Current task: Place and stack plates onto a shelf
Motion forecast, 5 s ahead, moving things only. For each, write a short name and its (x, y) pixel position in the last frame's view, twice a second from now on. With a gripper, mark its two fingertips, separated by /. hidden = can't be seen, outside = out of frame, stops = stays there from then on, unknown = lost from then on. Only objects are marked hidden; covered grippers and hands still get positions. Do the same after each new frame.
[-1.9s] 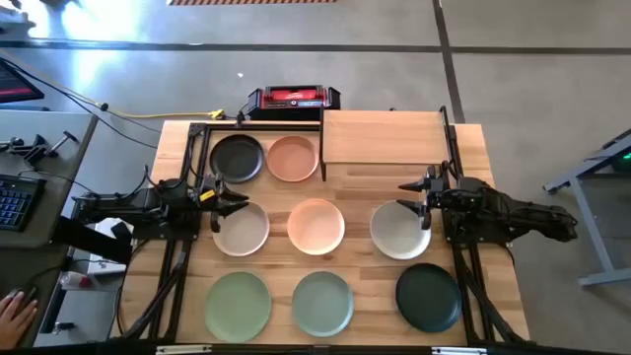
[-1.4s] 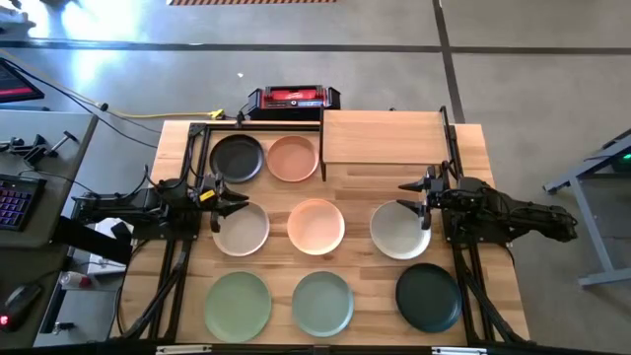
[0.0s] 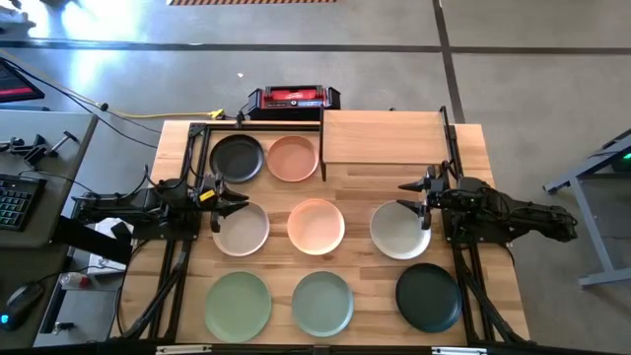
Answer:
robot's left gripper: (249, 200)/(249, 204) (249, 194)/(249, 198) (248, 190)/(249, 193) (247, 186)/(248, 188) (247, 185)/(247, 187) (239, 168)/(239, 170) (219, 147)/(219, 149) (236, 160)/(238, 163) (242, 171)/(244, 174) stops
robot's right gripper: (397, 200)/(398, 188) (397, 200)/(398, 188) (397, 200)/(398, 188) (397, 197)/(398, 187) (399, 187)/(401, 179) (414, 171)/(413, 162) (419, 156)/(420, 147) (392, 174)/(397, 170) (379, 209)/(389, 207) (374, 236)/(386, 232) (376, 247)/(387, 242)

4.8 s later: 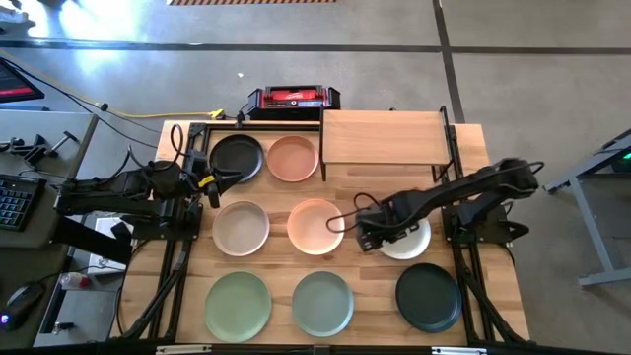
white plate: (400, 230) (400, 230) (401, 230) (404, 229) (396, 235) (382, 225) (377, 186) (372, 148) (389, 138) (412, 136) (417, 136)
robot's right gripper: (375, 244)/(386, 239) (373, 248)/(384, 243) (375, 247)/(383, 243) (379, 245)/(379, 245) (374, 248)/(374, 248) (367, 238)/(368, 238) (362, 199)/(362, 199) (364, 166)/(364, 166) (388, 158)/(388, 158) (403, 156)/(403, 156) (404, 154)/(404, 154)

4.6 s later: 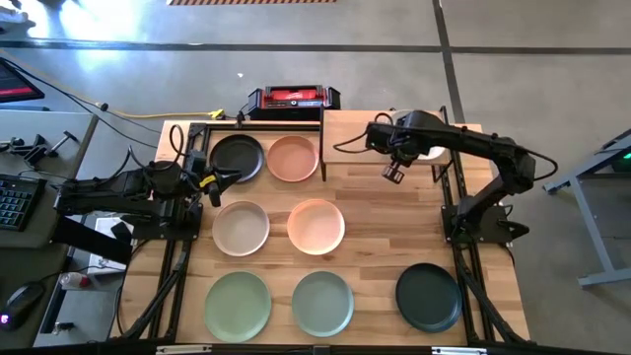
robot's right gripper: (404, 155)/(404, 155) (404, 154)/(404, 154) (403, 154)/(404, 152) (396, 158)/(398, 154) (368, 169)/(370, 165) (356, 190)/(358, 186) stops

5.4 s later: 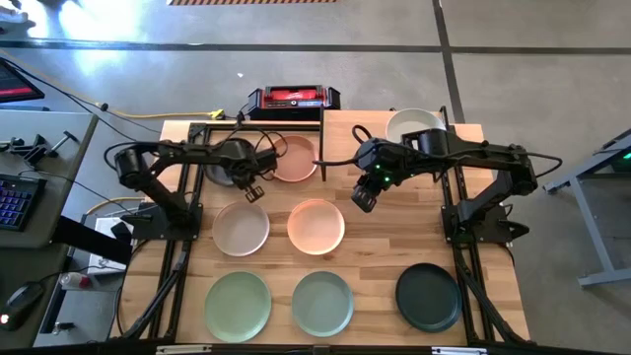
black plate: (231, 162) (235, 162) (246, 171) (268, 170) (277, 181) (282, 181) (284, 175) (289, 171) (289, 172) (289, 172) (303, 165)
robot's left gripper: (243, 181)/(243, 181) (238, 184)/(238, 185) (234, 195)/(234, 195) (248, 192)/(248, 192) (252, 198)/(252, 198) (255, 195)/(255, 196) (258, 189)/(258, 189) (263, 185)/(263, 185) (265, 186)/(264, 186) (265, 182)/(263, 185) (265, 187)/(263, 196)
robot's right gripper: (356, 188)/(358, 184) (356, 188)/(358, 184) (351, 190)/(354, 187) (340, 200)/(343, 196) (332, 194)/(335, 190) (331, 183)/(334, 179) (319, 168)/(322, 165) (318, 166)/(322, 163) (319, 164)/(320, 164) (320, 165)/(320, 165) (324, 159)/(324, 159)

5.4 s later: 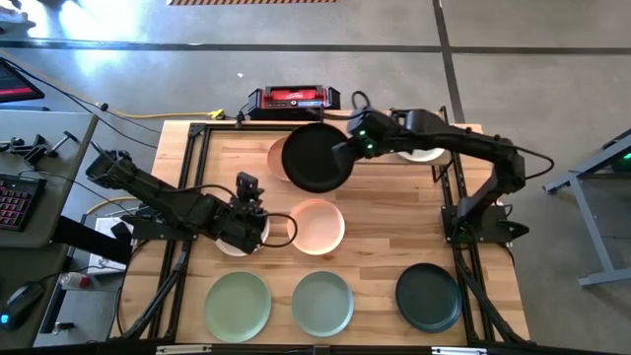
black plate: (317, 158) (363, 130) (390, 137) (408, 137) (421, 128) (420, 126) (417, 130) stops
robot's left gripper: (264, 190)/(262, 199) (263, 189)/(263, 199) (255, 175)/(256, 184) (249, 161)/(251, 170) (245, 153)/(248, 162) (243, 150)/(246, 158) (242, 149)/(245, 157) (242, 149)/(245, 157) (243, 152)/(246, 161) (243, 166)/(247, 175) (240, 195)/(244, 203)
robot's right gripper: (350, 145)/(350, 145) (397, 126)/(397, 126) (423, 135)/(423, 135) (435, 145)/(435, 145) (445, 145)/(445, 145) (439, 144)/(439, 144) (438, 143)/(439, 145) (437, 144)/(440, 147) (439, 143)/(442, 146) (418, 149)/(420, 151) (397, 175)/(399, 176)

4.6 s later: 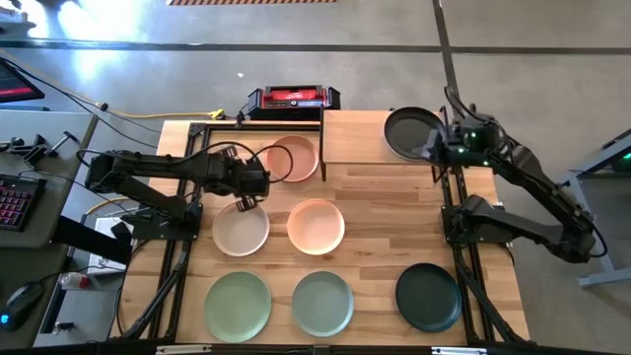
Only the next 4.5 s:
robot's left gripper: (243, 171)/(246, 180) (241, 201)/(244, 209) (238, 226)/(241, 234) (242, 254)/(243, 263) (242, 268)/(241, 278) (242, 269)/(242, 279) (246, 265)/(245, 275) (250, 268)/(248, 277) (251, 270)/(250, 279) (253, 272)/(252, 280)
robot's right gripper: (412, 152)/(414, 154) (392, 181)/(394, 182) (370, 213)/(372, 213) (360, 242)/(362, 241) (363, 258)/(364, 255) stops

